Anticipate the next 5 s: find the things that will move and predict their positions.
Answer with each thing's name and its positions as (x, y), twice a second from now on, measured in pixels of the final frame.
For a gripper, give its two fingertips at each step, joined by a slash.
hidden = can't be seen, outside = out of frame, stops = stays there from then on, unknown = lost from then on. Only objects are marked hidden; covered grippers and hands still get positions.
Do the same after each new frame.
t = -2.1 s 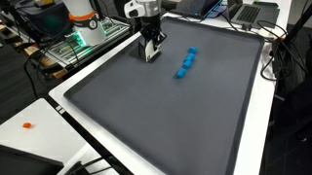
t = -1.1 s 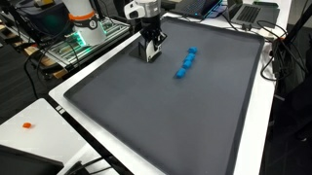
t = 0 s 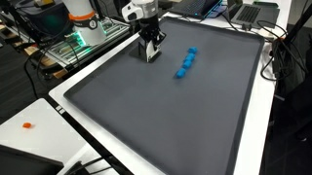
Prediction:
gripper: (155, 49)/(155, 50) (155, 49)/(155, 50) (155, 49)/(155, 50) (149, 50)/(157, 52) (145, 47)/(161, 49) (145, 43)/(163, 44) (143, 36)/(163, 36) (145, 22)/(168, 20) (151, 13)/(174, 10) (162, 12)/(182, 6) (170, 11)/(187, 4)

